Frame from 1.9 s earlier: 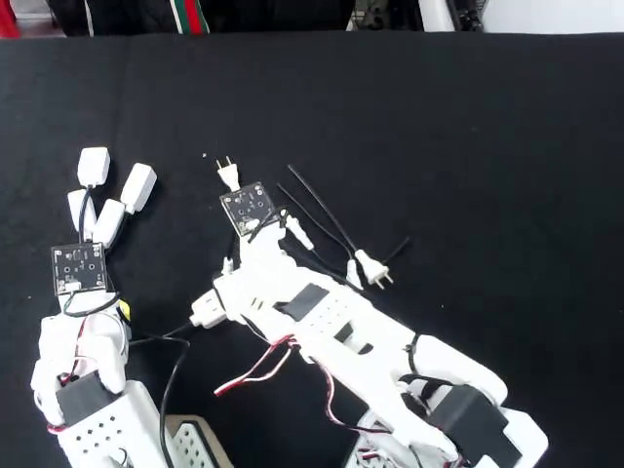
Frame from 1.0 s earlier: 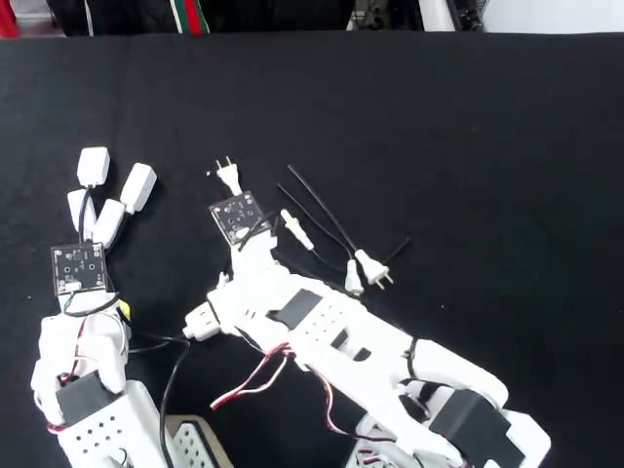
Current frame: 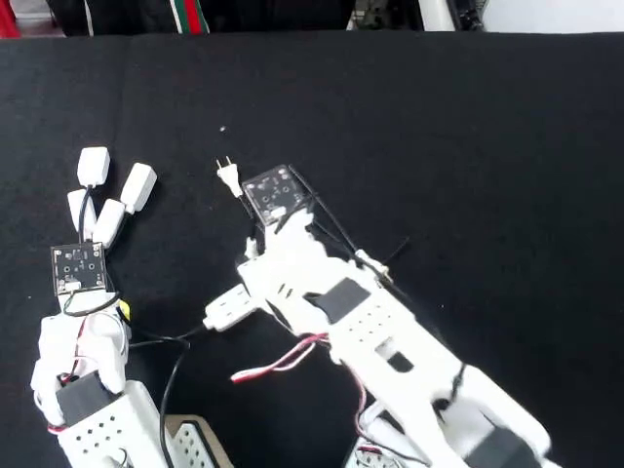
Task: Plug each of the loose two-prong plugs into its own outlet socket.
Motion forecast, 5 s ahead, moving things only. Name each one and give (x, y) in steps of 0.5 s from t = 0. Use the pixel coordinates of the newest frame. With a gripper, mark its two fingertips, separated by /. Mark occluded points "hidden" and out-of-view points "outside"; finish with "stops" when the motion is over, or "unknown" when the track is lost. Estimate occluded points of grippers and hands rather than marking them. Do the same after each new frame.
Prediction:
white outlet socket: (230, 307) (232, 307) (232, 307) (231, 307) (230, 307) (230, 307) (230, 307) (229, 308) (228, 306) (222, 315) (221, 318)
white two-prong plug: (251, 254) (251, 235) (246, 234) (250, 247) (256, 261) (255, 279) (251, 287) (245, 287) (242, 274) (235, 283) (232, 287)
left gripper: (97, 283)/(119, 295) (174, 245)/(207, 257) (203, 228)/(232, 253) (178, 236)/(205, 258) (141, 250)/(168, 264) (118, 266)/(143, 276) (112, 273)/(137, 282) (112, 273)/(137, 282) (112, 273)/(137, 282) (112, 273)/(137, 282) (121, 283)/(143, 292)
right gripper: (241, 262)/(256, 254) (239, 235)/(259, 232) (232, 235)/(256, 231) (236, 247)/(260, 243) (244, 261)/(265, 258) (245, 282)/(263, 277) (241, 293)/(257, 286) (235, 293)/(252, 286) (233, 283)/(249, 275) (226, 292)/(242, 284) (223, 295)/(239, 288)

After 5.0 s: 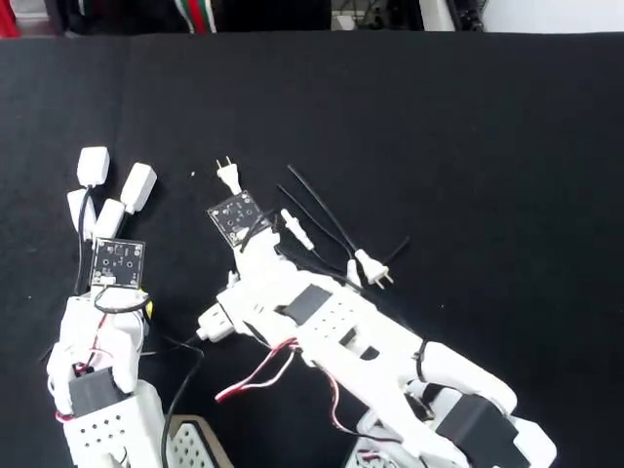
white outlet socket: (221, 318) (234, 302) (241, 299) (243, 296) (243, 296) (243, 296) (243, 296) (241, 297) (240, 297) (239, 296) (234, 301)
white two-prong plug: (232, 287) (245, 262) (253, 239) (266, 211) (261, 224) (263, 234) (265, 244) hidden hidden hidden hidden
left gripper: (121, 283)/(143, 292) (125, 284)/(148, 295) (139, 283)/(163, 296) (172, 263)/(199, 277) (225, 247)/(250, 272) (207, 259)/(231, 279) (189, 271)/(211, 286) (138, 285)/(160, 297) (114, 291)/(137, 302) stops
right gripper: (223, 295)/(239, 288) (237, 272)/(252, 263) (245, 251)/(261, 242) (255, 221)/(274, 214) (248, 228)/(270, 224) (252, 239)/(273, 234) (256, 249)/(275, 245) (254, 274)/(270, 266) (251, 288)/(266, 279) (249, 290)/(265, 281) (244, 294)/(259, 286)

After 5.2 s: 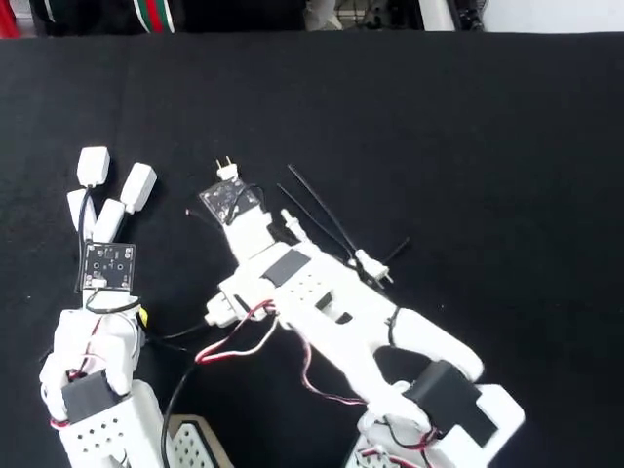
white outlet socket: (230, 305) (228, 308) (285, 299) (334, 306) (410, 320) (496, 299) (547, 281) (557, 273) (567, 266) stops
right gripper: (239, 298)/(254, 290) (237, 300)/(253, 292) (296, 292)/(312, 284) (347, 299)/(364, 293) (425, 312)/(441, 310) (510, 291)/(527, 292) (561, 271)/(578, 276) (572, 262)/(590, 271) (583, 253)/(603, 266) (469, 238)/(492, 240) (356, 224)/(382, 214)

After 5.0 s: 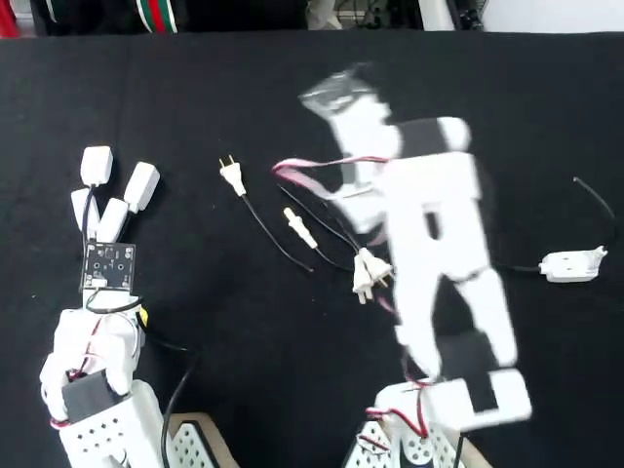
white two-prong plug: (232, 175) (232, 175) (232, 175) hidden hidden (232, 175) (232, 175) (226, 171) (210, 158) (195, 146) (195, 146)
white two-prong plug: (300, 227) (300, 227) (300, 227) hidden hidden hidden (249, 284) (246, 278) (239, 264) (232, 251) (231, 251)
white two-prong plug: (375, 266) (375, 266) (375, 266) (372, 244) (368, 226) (366, 223) (366, 223) (366, 223) hidden hidden hidden
white two-prong plug: (362, 279) (362, 279) hidden (378, 265) (380, 265) (381, 265) hidden hidden hidden (384, 261) (384, 261)
right gripper: (356, 224)/(382, 214) (296, 235)/(320, 224) (297, 237)/(321, 226) (281, 250)/(294, 238) (270, 270)/(278, 257) (276, 276)/(285, 265) (291, 280)/(304, 270) (301, 283)/(314, 274) (295, 253)/(307, 244) (288, 223)/(300, 214) (256, 236)/(276, 230)

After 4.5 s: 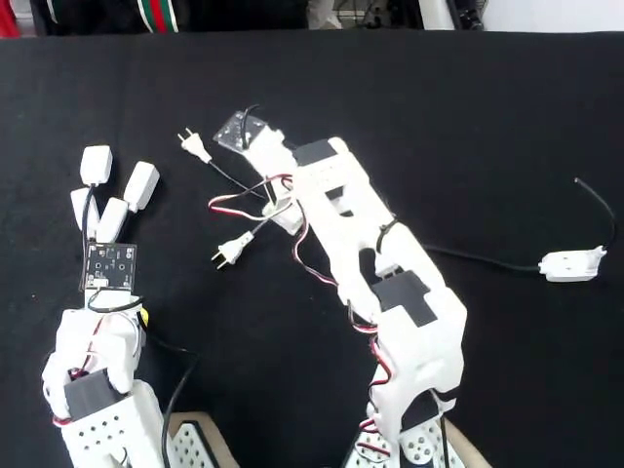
white two-prong plug: (232, 251) (231, 251) (230, 251) (227, 248) (223, 245) (220, 243) (220, 243) (222, 245) (246, 255) (288, 270) (331, 286)
right gripper: (288, 223)/(300, 214) (256, 236)/(276, 230) (225, 249)/(252, 245) (229, 243)/(254, 239) (232, 237)/(257, 234) (231, 234)/(256, 230) (215, 235)/(242, 234) (212, 244)/(235, 245) (236, 258)/(256, 254) (277, 271)/(296, 263) (321, 286)/(339, 275)

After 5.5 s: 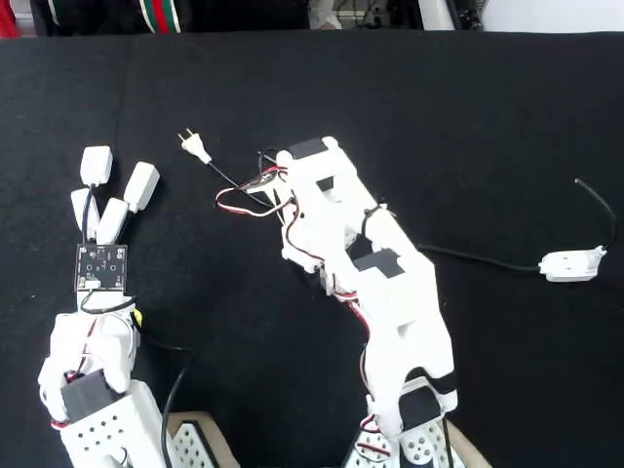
white two-prong plug: (329, 282) (331, 282) (333, 282) (332, 281) (330, 278) (327, 263) (311, 271) stops
left gripper: (108, 292)/(131, 303) (108, 292)/(131, 303) (108, 292)/(131, 303) (108, 292)/(131, 303) (106, 289)/(129, 300) (95, 278)/(119, 286) (2, 281)/(33, 273) (68, 232)/(111, 229) (119, 180)/(160, 189) (124, 165)/(170, 168) (122, 183)/(165, 191)
right gripper: (319, 284)/(337, 273) (321, 282)/(339, 272) (323, 284)/(342, 274) (322, 283)/(341, 273) (321, 279)/(338, 269) (317, 265)/(334, 256) (303, 279)/(320, 270) stops

